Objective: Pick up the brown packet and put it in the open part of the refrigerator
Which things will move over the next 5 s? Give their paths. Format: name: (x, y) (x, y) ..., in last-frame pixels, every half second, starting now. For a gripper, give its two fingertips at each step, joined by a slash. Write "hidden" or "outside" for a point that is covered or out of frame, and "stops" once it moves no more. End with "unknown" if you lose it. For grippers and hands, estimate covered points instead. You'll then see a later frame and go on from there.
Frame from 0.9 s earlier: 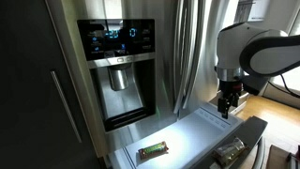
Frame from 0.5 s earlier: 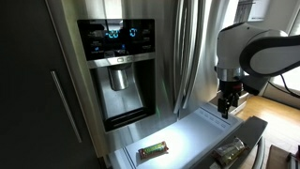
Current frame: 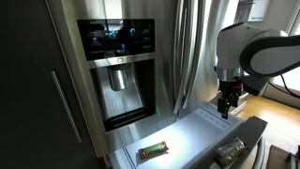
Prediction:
gripper: (234, 107)/(225, 118) (244, 107)/(234, 118) (244, 107)/(234, 118) (246, 112)/(235, 123) (255, 125)/(239, 135) (253, 131)/(233, 136) (250, 132)/(229, 136) (239, 129)/(225, 137) (230, 133)/(225, 147) (231, 140)/(234, 157) (234, 142)/(246, 160)

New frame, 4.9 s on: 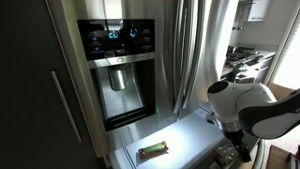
brown snack packet: (230, 152) (230, 152) (227, 148) (224, 142) (220, 134) (217, 128) (212, 129) (203, 134) (200, 144) stops
gripper: (234, 143)/(245, 160) (234, 141)/(245, 155) (236, 143)/(240, 149) (232, 138)/(234, 142) (228, 130)/(229, 134) (226, 128)/(227, 132) (219, 126)/(221, 129) (210, 126)/(212, 129) (204, 121)/(210, 131) (204, 115)/(211, 131) (214, 112)/(216, 127)

